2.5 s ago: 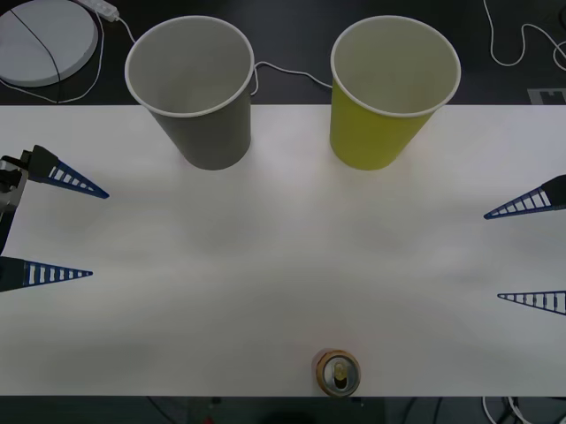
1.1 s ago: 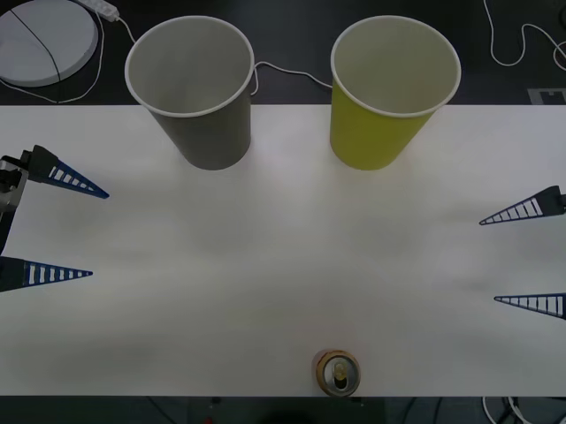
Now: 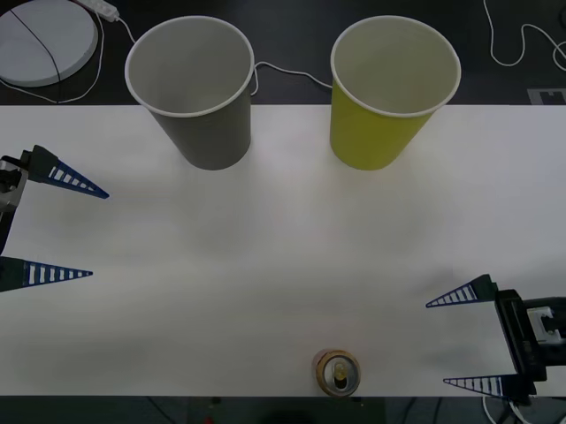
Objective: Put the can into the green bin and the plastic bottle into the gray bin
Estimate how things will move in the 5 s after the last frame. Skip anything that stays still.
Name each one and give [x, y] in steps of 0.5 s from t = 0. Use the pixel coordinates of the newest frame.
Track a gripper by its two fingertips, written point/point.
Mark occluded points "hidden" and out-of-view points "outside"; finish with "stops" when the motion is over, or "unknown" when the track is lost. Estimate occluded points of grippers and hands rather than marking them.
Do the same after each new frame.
orange and red drink can: [338, 372] [338, 372] [338, 372] [336, 371] [335, 371] [334, 370] [334, 362] [352, 339] [384, 302] [415, 259] [448, 226]
robot's right gripper: [446, 380]/[429, 309] [410, 394]/[397, 322] [378, 393]/[369, 324] [345, 394]/[341, 327] [318, 402]/[317, 334] [313, 393]/[312, 344] [312, 374]/[312, 358] [335, 352]/[333, 336] [367, 320]/[365, 304] [397, 276]/[396, 261] [424, 242]/[426, 228]

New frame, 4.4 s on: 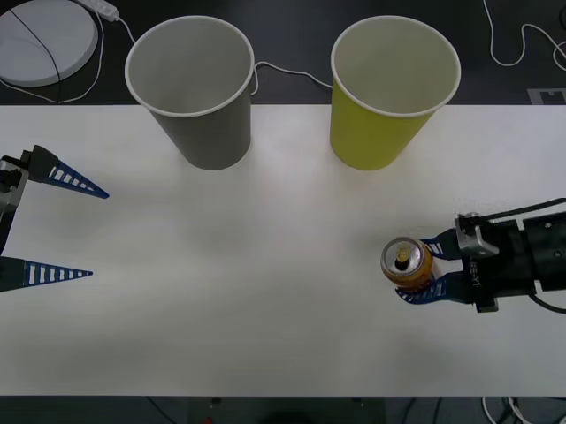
orange and red drink can: [409, 265] [440, 233] [481, 196] [514, 135] [508, 78] [472, 38] [438, 24] [417, 41] [373, 115] hidden hidden
robot's right gripper: [393, 284]/[392, 268] [419, 249]/[421, 234] [450, 214]/[455, 201] [491, 164]/[497, 153] [491, 72]/[499, 62] [455, 38]/[464, 30] [416, 48]/[425, 40] [405, 46]/[418, 32] [401, 56]/[436, 12] [441, 43]/outside [481, 93]/[479, 38]

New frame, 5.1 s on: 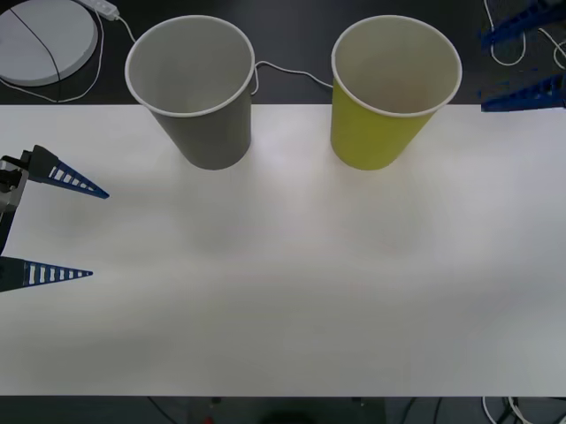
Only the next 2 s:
robot's right gripper: [484, 104]/[480, 47] [505, 171]/[494, 103] [500, 227]/[485, 156] [480, 279]/[466, 206] [467, 290]/[459, 218]

